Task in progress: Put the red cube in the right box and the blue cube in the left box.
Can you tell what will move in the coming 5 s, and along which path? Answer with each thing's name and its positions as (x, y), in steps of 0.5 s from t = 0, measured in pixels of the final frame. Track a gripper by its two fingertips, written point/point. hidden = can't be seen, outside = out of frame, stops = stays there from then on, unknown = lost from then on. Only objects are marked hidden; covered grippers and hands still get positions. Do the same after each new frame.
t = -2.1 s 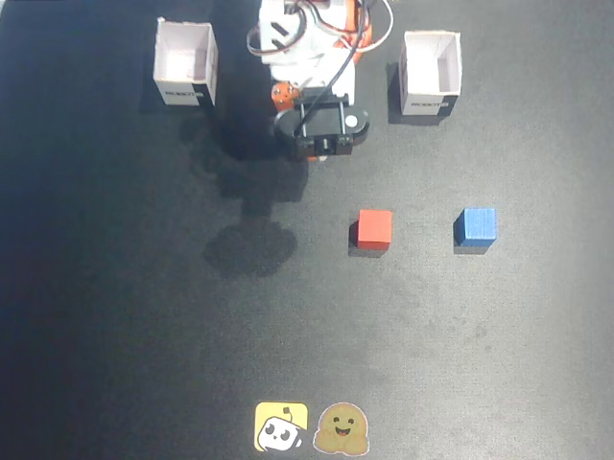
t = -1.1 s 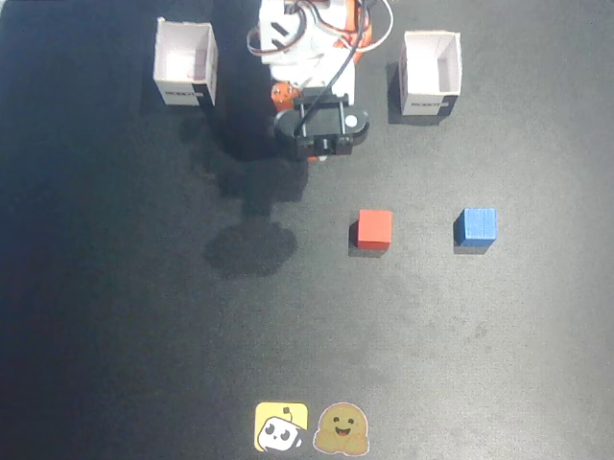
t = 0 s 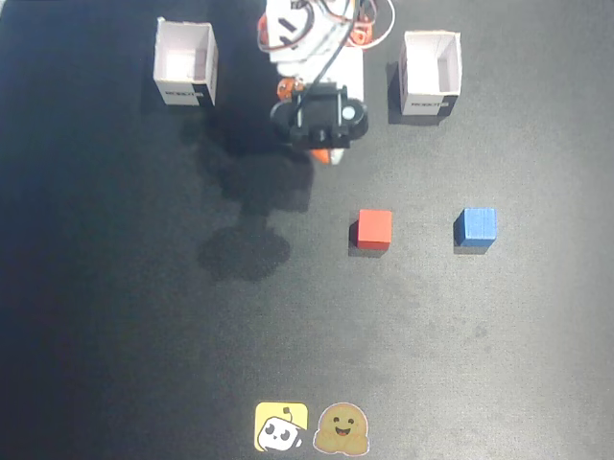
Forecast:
red cube: (374, 229) (374, 229) hidden hidden (374, 229) (374, 229) (376, 228) (354, 226) (313, 224) (261, 203) (206, 166)
gripper: (328, 161)/(328, 161) (347, 191)/(345, 191) (372, 224)/(356, 225) (385, 235)/(345, 238) (396, 235)/(354, 236) (394, 239)/(352, 239) (396, 236)/(358, 235) (397, 237)/(370, 237) (339, 238)/(311, 235) (280, 219)/(251, 213) (215, 178)/(189, 164)

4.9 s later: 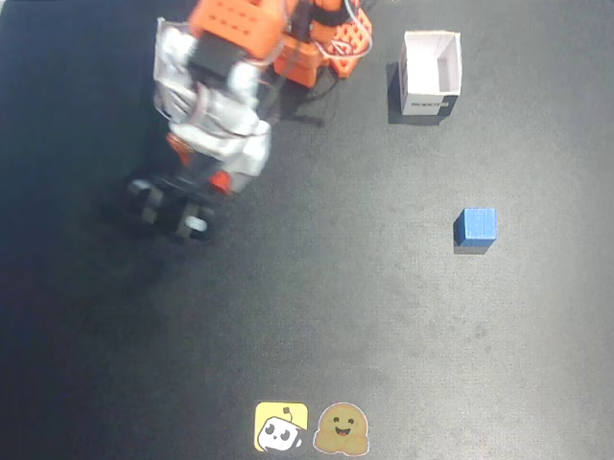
red cube: (215, 175) (169, 127) (162, 63) (167, 65) (172, 68) (177, 70) stops
gripper: (230, 186)/(203, 175) (176, 138)/(155, 119) (165, 82)/(152, 58) (183, 62)/(175, 37) (179, 59)/(168, 29) (187, 95)/(181, 88) (255, 140)/(255, 140) (315, 146)/(315, 146) (370, 149)/(370, 149) (398, 167)/(392, 169) (451, 183)/(438, 188)

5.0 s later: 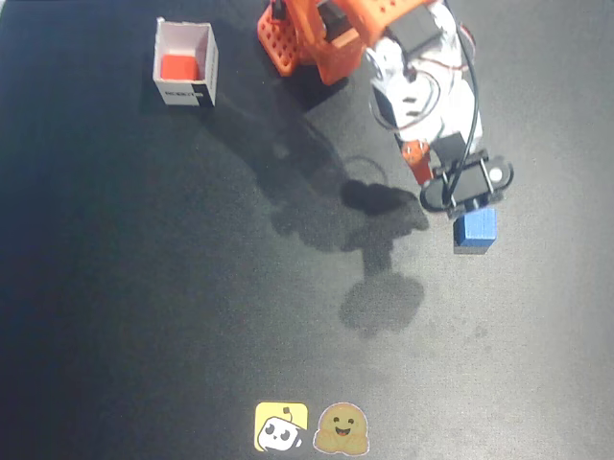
blue cube: (477, 227) (477, 227) (477, 227) (477, 227) (477, 225) (475, 222) (440, 193) (419, 153) (439, 109) (448, 88) (444, 82)
gripper: (451, 183)/(438, 188) (475, 198)/(447, 206) (485, 215)/(447, 223) (502, 223)/(461, 232) (494, 226)/(457, 231) (497, 229)/(471, 232) (462, 201)/(435, 206) (427, 162)/(399, 166) (449, 110)/(424, 121) (472, 72)/(451, 88) (459, 62)/(438, 78)

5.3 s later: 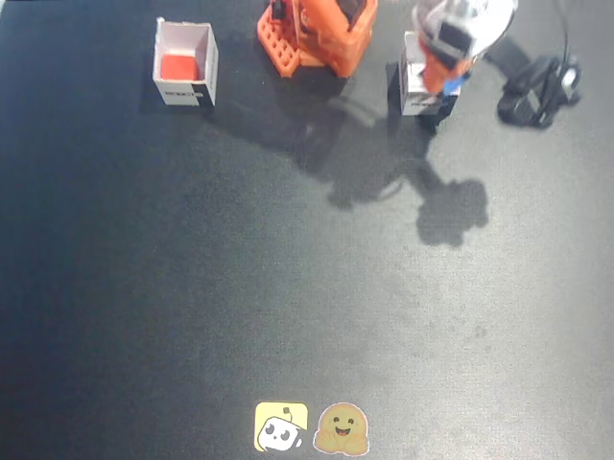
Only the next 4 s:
blue cube: (441, 79) (440, 76) (450, 59) (447, 56) (438, 59) (423, 70) (421, 69) hidden (421, 69)
gripper: (453, 72)/(433, 89) (448, 69)/(431, 88) (461, 50)/(445, 70) (445, 46)/(429, 65) (447, 47)/(429, 68) (445, 47)/(430, 64) (445, 78)/(445, 78) (374, 144)/(374, 144) (312, 165)/(312, 165)

